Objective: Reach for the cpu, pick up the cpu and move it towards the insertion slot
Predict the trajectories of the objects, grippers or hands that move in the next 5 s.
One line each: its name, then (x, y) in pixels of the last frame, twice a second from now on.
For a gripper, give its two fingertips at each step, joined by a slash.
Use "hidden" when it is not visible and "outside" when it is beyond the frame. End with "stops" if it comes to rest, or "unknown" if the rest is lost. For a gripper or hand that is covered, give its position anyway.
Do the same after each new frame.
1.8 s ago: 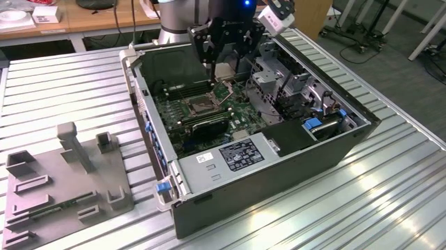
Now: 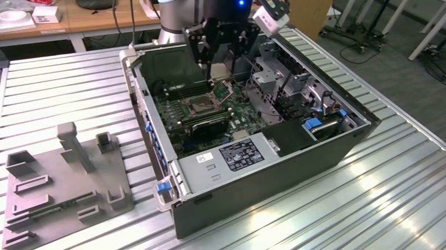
square silver CPU: (220, 72) (219, 70) (218, 68) (217, 66) (216, 65) (216, 63) (216, 61) (216, 59) (216, 56) stops
gripper: (227, 73)/(207, 78) (226, 72)/(206, 76) (224, 70)/(205, 74) (223, 68)/(204, 72) (223, 66)/(204, 70) (223, 64)/(204, 68) (223, 62)/(205, 66) (224, 60)/(205, 64) (224, 58)/(206, 62) stops

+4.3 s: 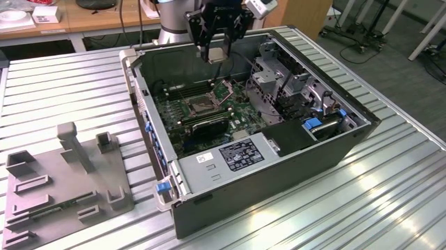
square silver CPU: (217, 55) (217, 55) (216, 54) (216, 54) (216, 53) (214, 52) (211, 50) (209, 48) (208, 47) stops
gripper: (224, 57)/(206, 60) (224, 56)/(206, 59) (224, 56)/(206, 59) (224, 56)/(206, 59) (223, 56)/(205, 59) (222, 54)/(204, 58) (220, 53)/(202, 56) (217, 50)/(200, 54) (215, 49)/(198, 52) stops

